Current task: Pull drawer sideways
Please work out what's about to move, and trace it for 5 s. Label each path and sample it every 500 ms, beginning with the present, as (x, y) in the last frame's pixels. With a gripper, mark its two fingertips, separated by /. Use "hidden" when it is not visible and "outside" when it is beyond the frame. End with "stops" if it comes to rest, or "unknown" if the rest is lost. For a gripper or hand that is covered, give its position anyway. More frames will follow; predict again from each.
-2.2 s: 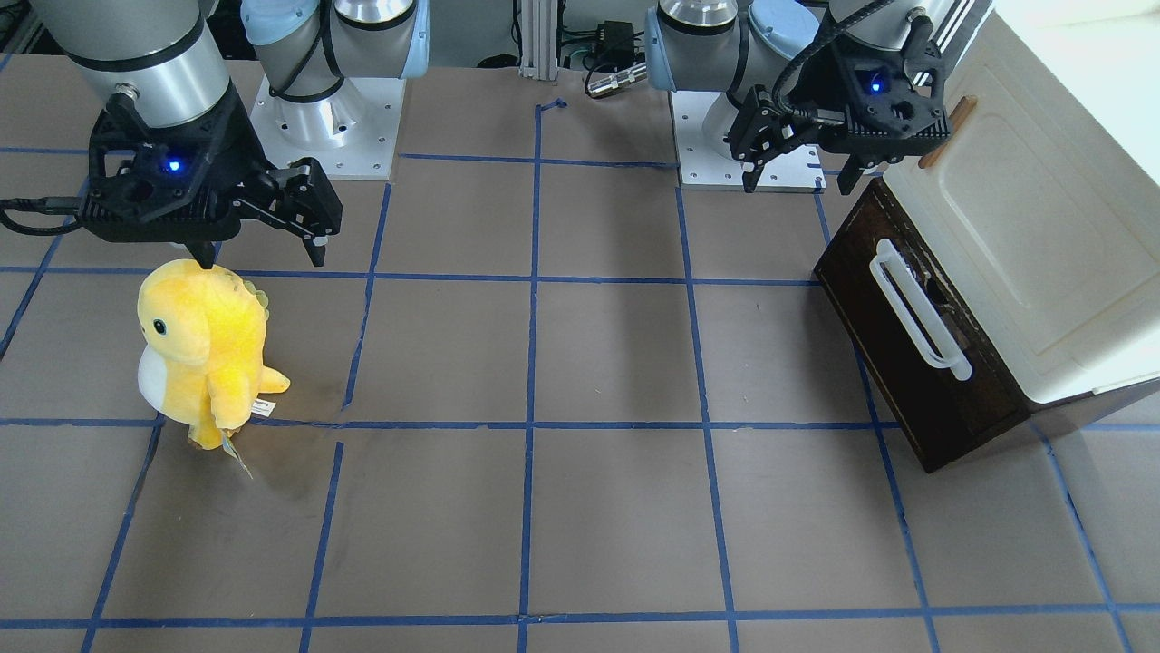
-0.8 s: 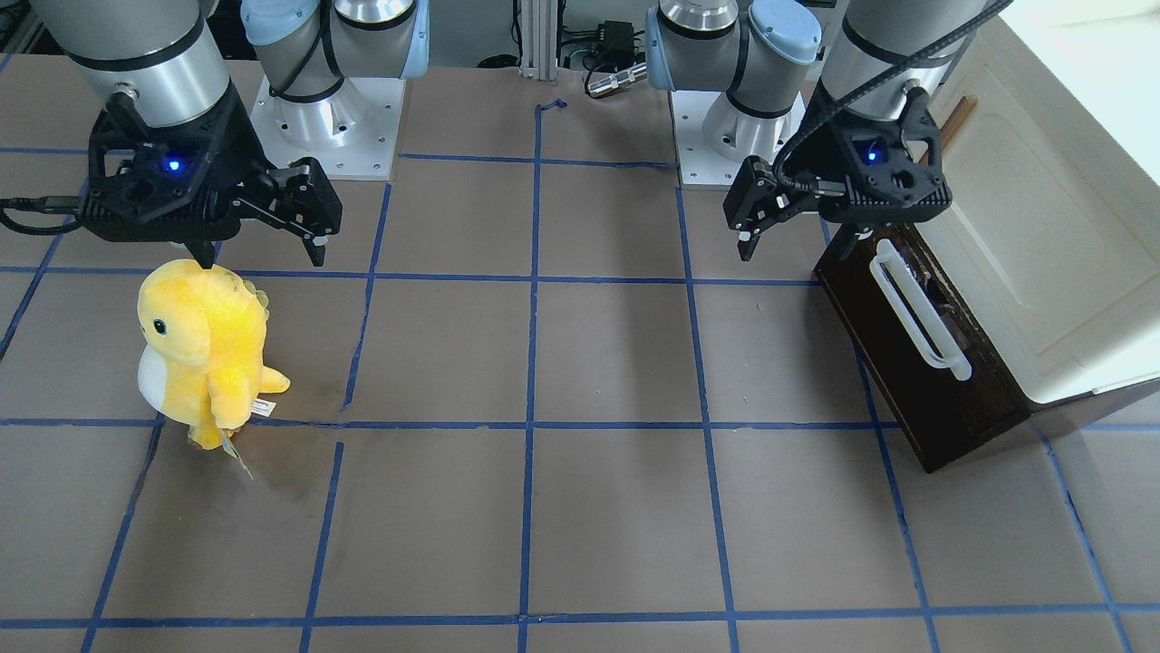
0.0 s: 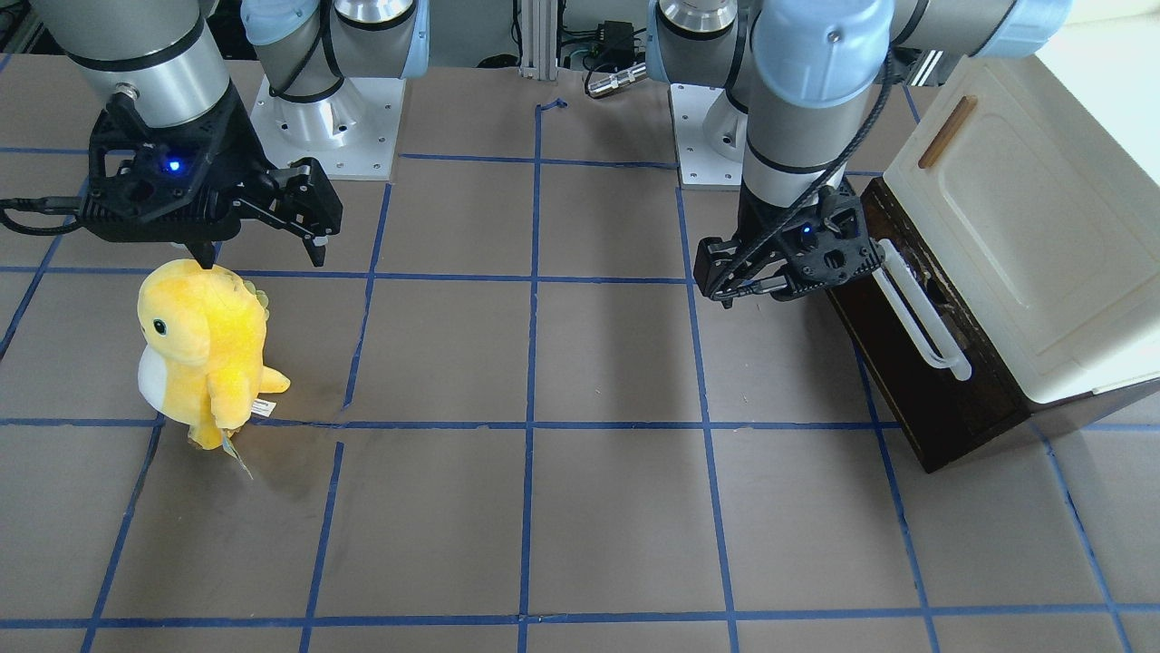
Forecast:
robot's left gripper: (807, 274)/(730, 301) (850, 291)/(779, 320) (886, 300)/(823, 320) (908, 309)/(853, 323) (924, 318)/(872, 333) (929, 305)/(879, 316) (924, 304)/(891, 312) (918, 307)/(904, 310) (920, 312)/(905, 315) (914, 313)/(900, 316) (905, 315)/(891, 318)

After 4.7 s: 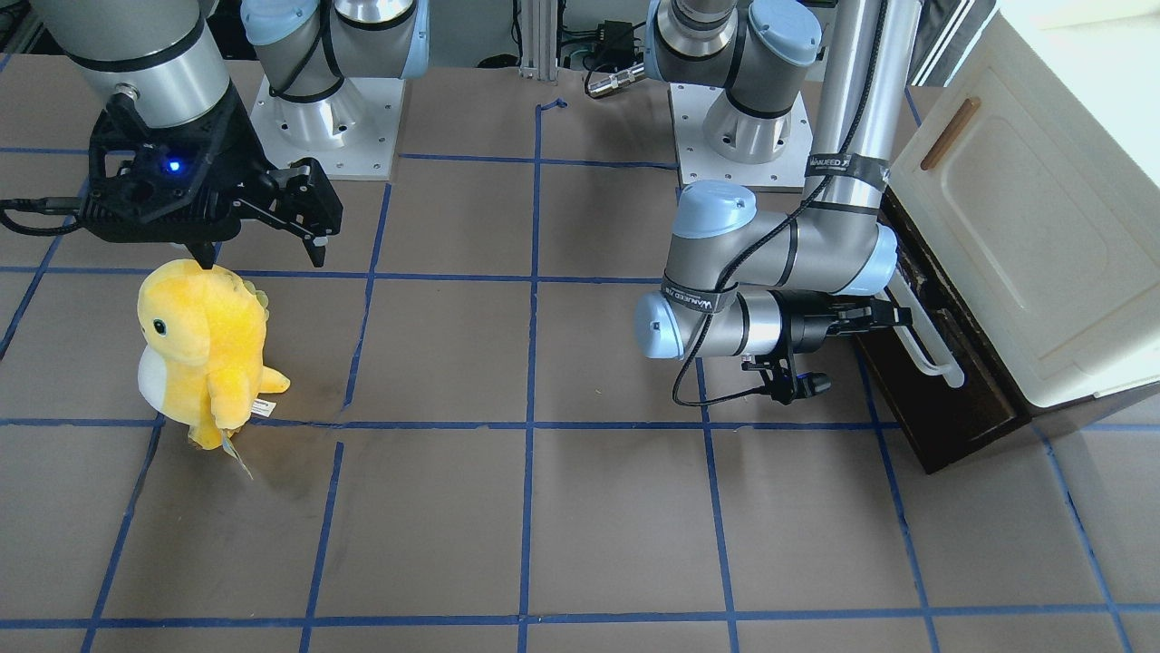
dark brown drawer with white handle: (932, 317) (929, 318) (926, 319) (923, 320) (919, 320) (915, 321) (911, 322) stops
robot's left gripper: (909, 314)/(896, 317) (901, 316)/(888, 319) (897, 316)/(884, 320) (890, 318)/(878, 321) (881, 320)/(869, 323) (876, 321)/(864, 324) (872, 321)/(859, 324) (863, 322)/(851, 325) (861, 324)/(850, 327) (858, 327)/(846, 330) (851, 330)/(842, 332)

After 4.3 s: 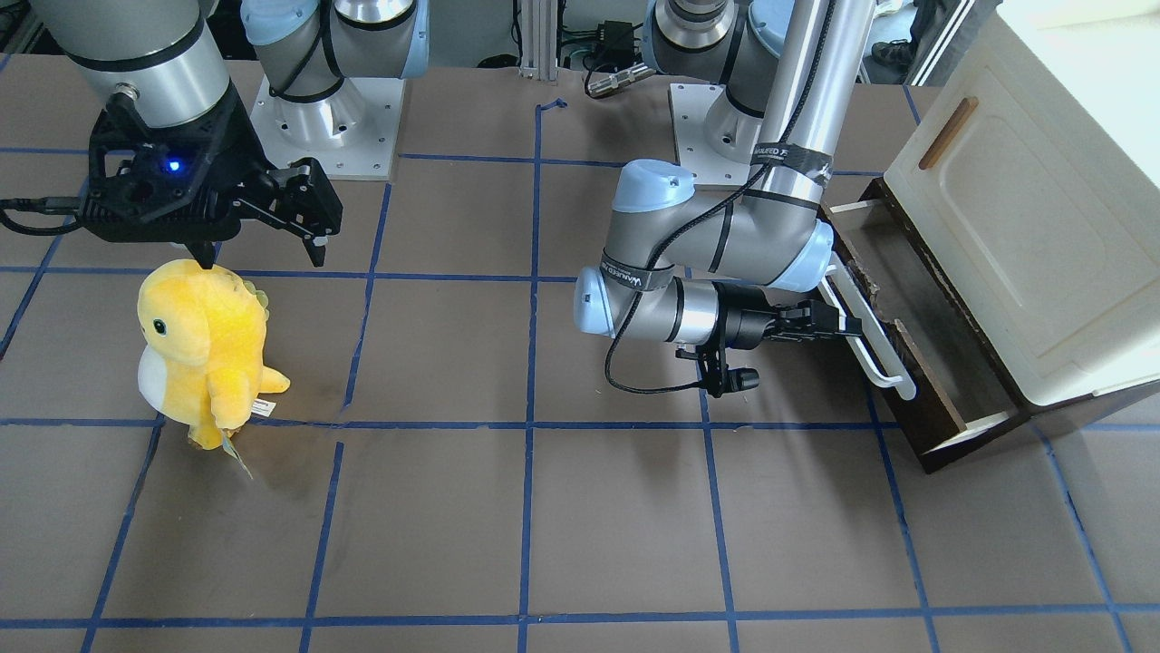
robot's left gripper: (860, 325)/(849, 328) (854, 329)/(843, 332) (846, 331)/(845, 331) (848, 331)/(845, 332) (855, 322)/(836, 327) (842, 272)/(789, 285) (838, 220)/(767, 232) (830, 202)/(760, 205) (827, 197)/(752, 198) (834, 215)/(747, 215) (835, 231)/(747, 232)

